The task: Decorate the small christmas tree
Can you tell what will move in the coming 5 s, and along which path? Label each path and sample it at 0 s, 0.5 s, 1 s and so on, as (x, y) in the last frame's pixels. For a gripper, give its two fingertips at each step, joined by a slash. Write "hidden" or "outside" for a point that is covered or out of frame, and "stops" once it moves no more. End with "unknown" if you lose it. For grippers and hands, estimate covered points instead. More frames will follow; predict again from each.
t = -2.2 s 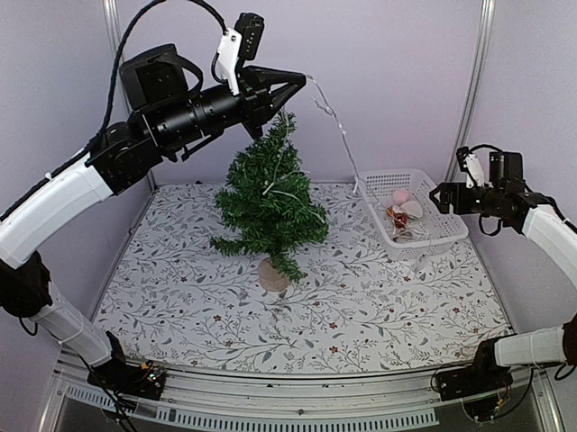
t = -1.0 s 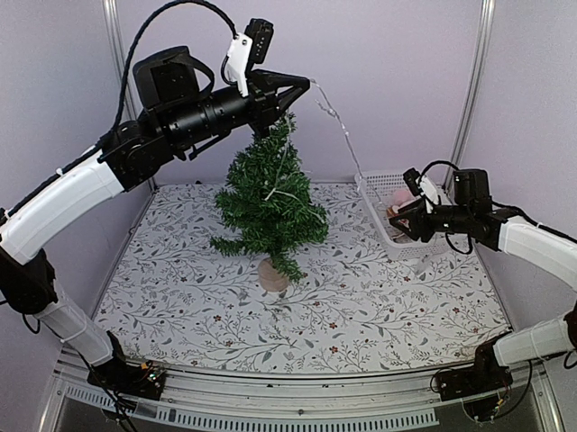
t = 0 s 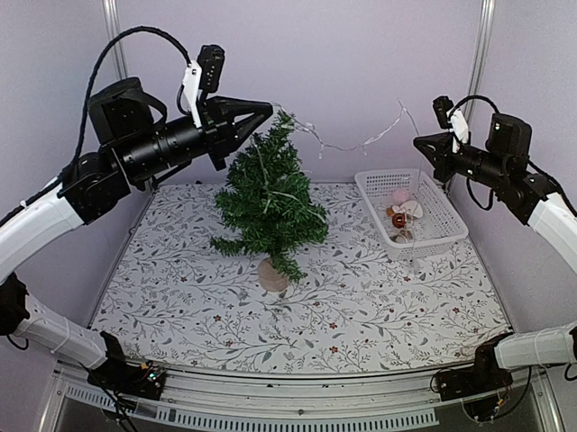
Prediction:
string of fairy lights with battery box: (347, 160) (358, 164) (347, 170) (319, 163) (297, 157) (278, 152) (260, 148) (271, 161) (297, 175) (308, 174) (316, 177)
robot's left gripper: (271, 109)/(271, 109) (326, 118)/(326, 118) (269, 172)/(270, 173) (232, 169)/(232, 169) (187, 169)/(187, 169) (169, 169)/(169, 169) (166, 170)/(167, 170) (172, 166)/(173, 166) (210, 160)/(210, 160) (217, 158)/(223, 156) (198, 149)/(208, 146)
robot's right gripper: (415, 142)/(415, 141) (418, 136)/(418, 136) (421, 109)/(421, 108) (385, 75)/(386, 75) (357, 35)/(358, 34) (329, 40)/(330, 39) (318, 49)/(319, 48) (317, 68)/(317, 68) (342, 99)/(342, 99) (377, 97)/(377, 97) (393, 106)/(393, 106)

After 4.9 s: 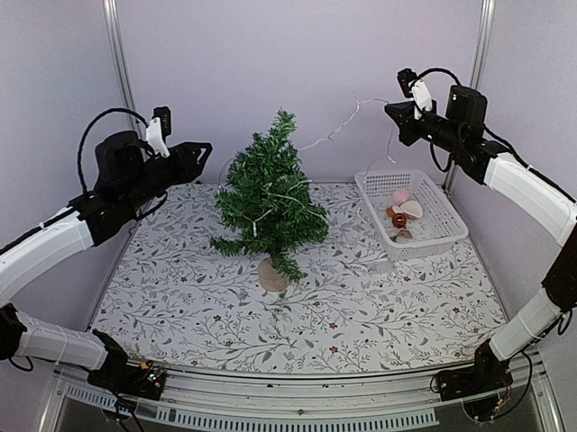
string of fairy lights with battery box: (315, 177) (316, 178) (315, 180) (315, 181) (324, 194) (332, 206) (332, 207) (341, 216) (339, 214) (331, 201) (325, 188)
robot's left gripper: (200, 150)/(210, 147) (219, 165)/(227, 164) (228, 158)/(228, 158) (235, 158)/(236, 158) (196, 136)/(209, 131) (217, 129)/(229, 134) (338, 156)/(346, 171) (355, 170)/(360, 181) (350, 180)/(350, 181) (339, 151)/(339, 151) (331, 125)/(331, 125)
robot's right gripper: (388, 108)/(388, 108) (395, 119)/(395, 119) (396, 115)/(396, 115) (400, 124)/(400, 123) (414, 144)/(415, 144) (400, 171)/(401, 171) (372, 177)/(372, 176) (357, 186)/(357, 185) (356, 187)/(356, 186) (368, 229)/(381, 196) (363, 260)/(376, 237)

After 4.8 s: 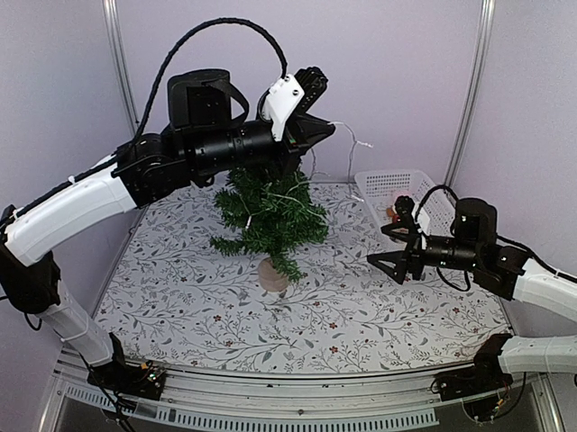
string of fairy lights with battery box: (325, 190) (325, 185) (325, 183) (329, 188) (353, 201) (354, 209) (347, 205) (332, 192) (321, 189) (318, 197) (310, 215)
robot's left gripper: (331, 129)/(331, 129) (330, 121)/(330, 121) (329, 117)/(329, 117) (330, 124)/(330, 124) (349, 188)/(349, 188) (325, 249)/(325, 249) (304, 236)/(304, 236) (272, 243)/(272, 243) (267, 213)/(280, 233) (310, 111)/(326, 126) (341, 145)/(342, 146)
robot's right gripper: (369, 257)/(382, 229) (353, 262)/(363, 241) (340, 259)/(346, 247) (344, 250)/(345, 249) (392, 201)/(393, 200) (401, 172)/(402, 171) (400, 166)/(401, 165) (386, 126)/(387, 125) (363, 124)/(364, 122) (358, 135)/(358, 134) (348, 141)/(349, 139)

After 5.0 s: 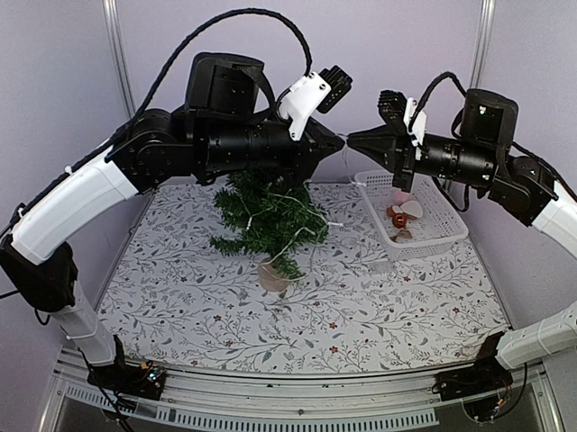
string of fairy lights with battery box: (309, 216) (315, 203) (316, 202) (312, 200) (302, 199) (282, 175) (280, 143) (271, 138) (273, 144) (275, 148) (275, 148)
robot's left gripper: (341, 145)/(341, 145) (335, 128)/(335, 128) (338, 123)/(338, 123) (336, 116)/(336, 116) (292, 118)/(292, 118) (204, 116)/(204, 116) (162, 111)/(162, 111) (145, 124)/(145, 124) (144, 134)/(144, 134) (164, 127)/(164, 127) (164, 137)/(164, 137)
robot's right gripper: (348, 141)/(349, 138) (371, 200)/(386, 172) (372, 268)/(383, 249) (358, 268)/(368, 252) (364, 245)/(364, 245) (385, 156)/(385, 155) (398, 62)/(399, 61) (354, 57)/(354, 57) (336, 50)/(336, 50) (325, 64)/(325, 64) (322, 67)/(323, 67)

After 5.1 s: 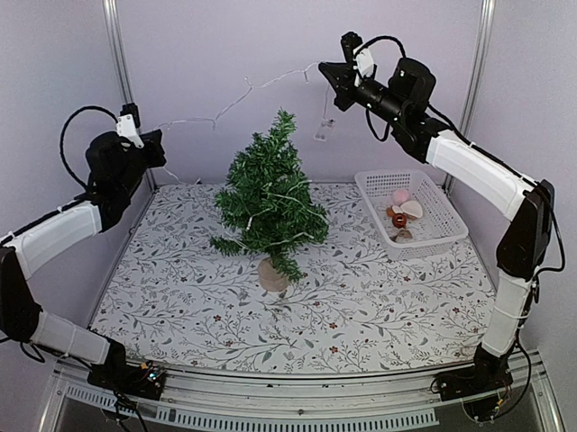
string of fairy lights with battery box: (275, 148) (287, 149) (298, 151) (310, 152) (321, 151) (337, 159) (358, 163) (371, 151) (374, 148) (388, 150) (401, 160)
robot's left gripper: (160, 134)/(160, 134) (165, 158)/(165, 158) (209, 118)/(209, 118) (252, 114)/(255, 114) (243, 115)/(255, 116) (238, 135)/(248, 136) (226, 138)/(237, 136) (218, 133)/(230, 132) (216, 120)/(230, 122) (268, 102)/(282, 116) (384, 148)/(395, 175)
robot's right gripper: (322, 67)/(323, 66) (318, 71)/(318, 71) (339, 80)/(339, 79) (413, 61)/(414, 61) (436, 80)/(437, 79) (436, 91)/(437, 91) (436, 83)/(437, 83) (457, 35)/(458, 35) (458, 37)/(458, 37) (472, 48)/(472, 48) (472, 62)/(472, 61)

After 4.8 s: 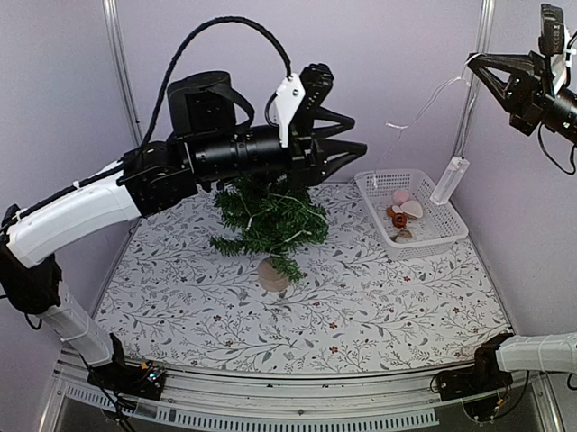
string of fairy lights with battery box: (397, 158) (410, 165) (401, 174) (403, 178) (381, 180) (329, 182) (293, 180) (280, 179) (270, 179) (273, 182) (279, 194)
robot's left gripper: (353, 125)/(365, 149) (403, 161)/(411, 179) (378, 135)/(391, 157) (394, 165)/(394, 165) (350, 187)/(351, 187) (285, 196)/(285, 196) (237, 175)/(237, 175) (230, 164)/(231, 164) (222, 154)/(222, 154) (229, 161)/(230, 161) (228, 168)/(228, 168)
robot's right gripper: (469, 59)/(469, 58) (473, 69)/(473, 68) (469, 75)/(469, 74) (466, 78)/(466, 78) (425, 92)/(425, 91) (365, 99)/(365, 98) (315, 85)/(315, 84) (300, 77)/(300, 77) (290, 70)/(290, 69) (291, 82)/(292, 81) (292, 99)/(292, 98)

